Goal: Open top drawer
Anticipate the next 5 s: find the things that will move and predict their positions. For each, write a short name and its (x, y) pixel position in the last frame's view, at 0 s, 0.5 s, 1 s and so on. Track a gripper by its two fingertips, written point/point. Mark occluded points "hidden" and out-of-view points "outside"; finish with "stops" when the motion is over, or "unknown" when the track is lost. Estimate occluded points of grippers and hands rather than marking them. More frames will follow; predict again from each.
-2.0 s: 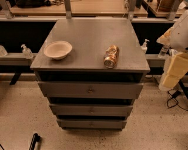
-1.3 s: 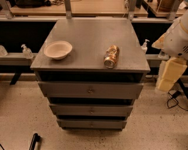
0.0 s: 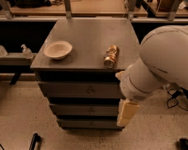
robot gripper with yellow fingers: (116, 75)/(120, 125) (109, 82)/(115, 127) (105, 89)/(111, 130) (102, 93)/(108, 133) (102, 94)/(108, 133) (104, 91)/(109, 129) (108, 85)/(111, 121) (107, 80)/(111, 113) (105, 74)/(112, 104) (104, 77)/(109, 101) (103, 80)/(105, 98)

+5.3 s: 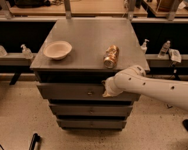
grey top drawer: (90, 88) (90, 90) (90, 92) (90, 93) (90, 94) (90, 94) (90, 94) (90, 94) (90, 95) (90, 96) (90, 97)
robot gripper with yellow fingers: (102, 82)/(103, 96) (102, 85)/(103, 99) (102, 88)/(103, 101) (102, 90)/(103, 104) (102, 92)/(104, 105) (101, 93)/(104, 106) (102, 93)/(105, 106) (102, 93)/(112, 114) (102, 94)/(109, 110) (102, 97)/(108, 111) (102, 98)/(107, 110)

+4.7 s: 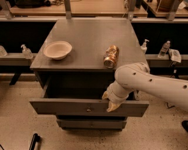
robot gripper with yellow fingers: (103, 98)/(108, 111) (102, 99)/(107, 110) (103, 101)/(107, 110) (105, 101)/(107, 106) (107, 100)/(109, 104) (110, 97)/(112, 101) (114, 93)/(115, 98) (118, 93)/(119, 96) (120, 97)/(121, 100) (120, 102)/(121, 104) (117, 105)/(119, 107)

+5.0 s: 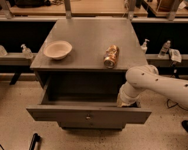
grey top drawer: (89, 100) (89, 102) (89, 103) (89, 103) (89, 103) (89, 103) (89, 103) (89, 107) (88, 110) stops
robot gripper with yellow fingers: (117, 105)/(119, 107) (118, 108)/(120, 111) (121, 108)/(123, 111) (126, 107)/(127, 110) (124, 107)/(125, 110) (118, 108)/(119, 111) (113, 109)/(114, 112) (110, 116)/(111, 119) (108, 121)/(109, 124) (107, 113)/(108, 115) (109, 106)/(110, 109)

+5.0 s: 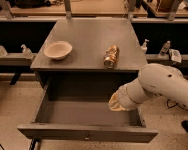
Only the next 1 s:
robot gripper with yellow fingers: (109, 106)/(110, 109) (112, 101)/(113, 104) (117, 100)/(117, 102)

